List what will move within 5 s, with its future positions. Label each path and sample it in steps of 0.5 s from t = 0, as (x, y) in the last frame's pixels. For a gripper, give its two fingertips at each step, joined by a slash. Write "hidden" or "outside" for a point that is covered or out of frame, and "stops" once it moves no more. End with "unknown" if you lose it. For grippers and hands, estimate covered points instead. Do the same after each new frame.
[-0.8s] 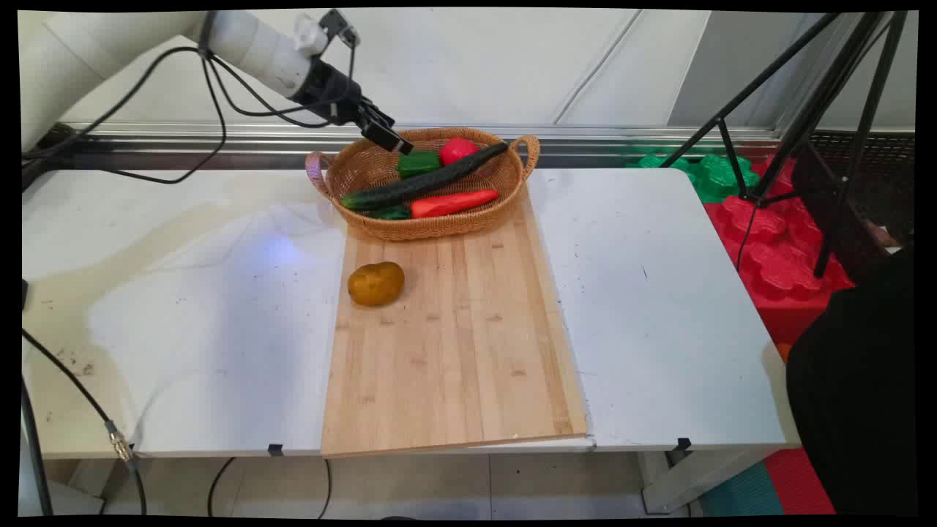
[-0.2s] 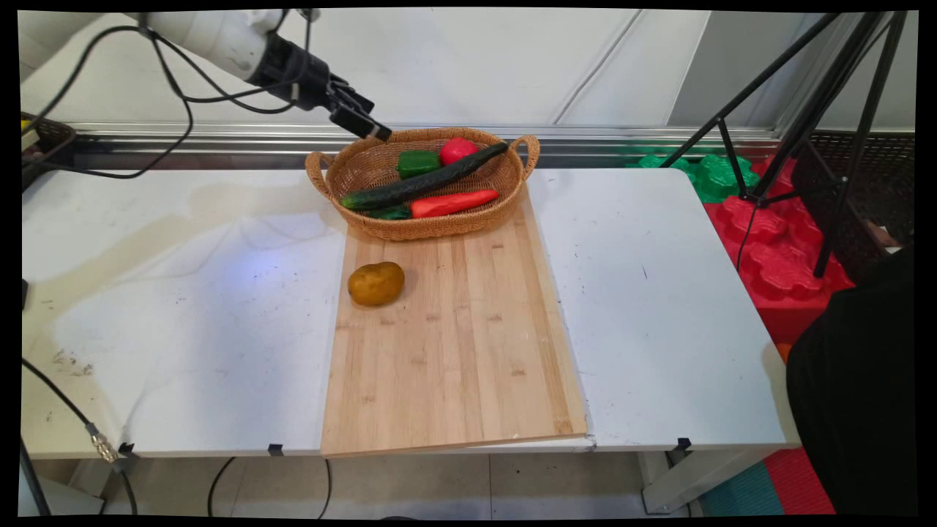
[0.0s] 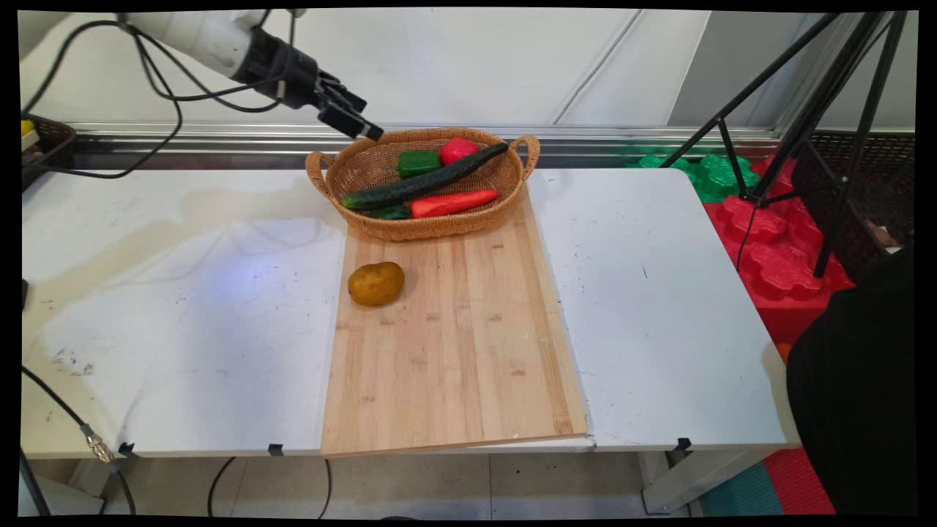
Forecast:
brown potato: (376, 284) (376, 284) (376, 284) (376, 284) (376, 284) (376, 284) (376, 284) (379, 285) (377, 274) (368, 246) (352, 197)
black robot gripper: (381, 136)/(365, 107) (358, 160)/(346, 126) (345, 195)/(336, 157) (349, 240)/(339, 201) (363, 269)/(351, 229) (381, 287)/(368, 249) (391, 300)/(378, 262) (395, 297)/(385, 270) (394, 286)/(383, 260) (385, 258)/(374, 231) (368, 209)/(358, 181)

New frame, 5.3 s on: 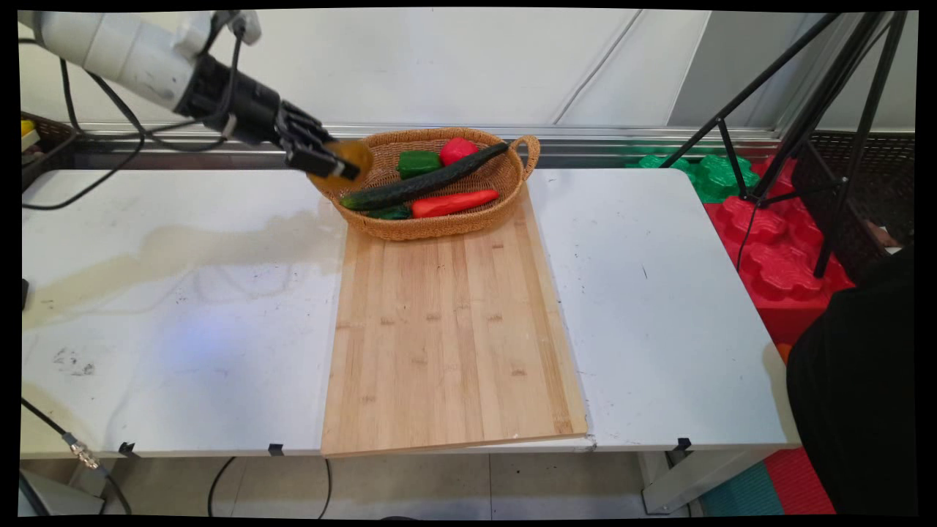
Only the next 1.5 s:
brown potato: (341, 164) (338, 134) (348, 140) (356, 146)
black robot gripper: (357, 174)/(347, 148) (356, 144)/(347, 120) (366, 151)/(357, 129) (373, 157)/(365, 136)

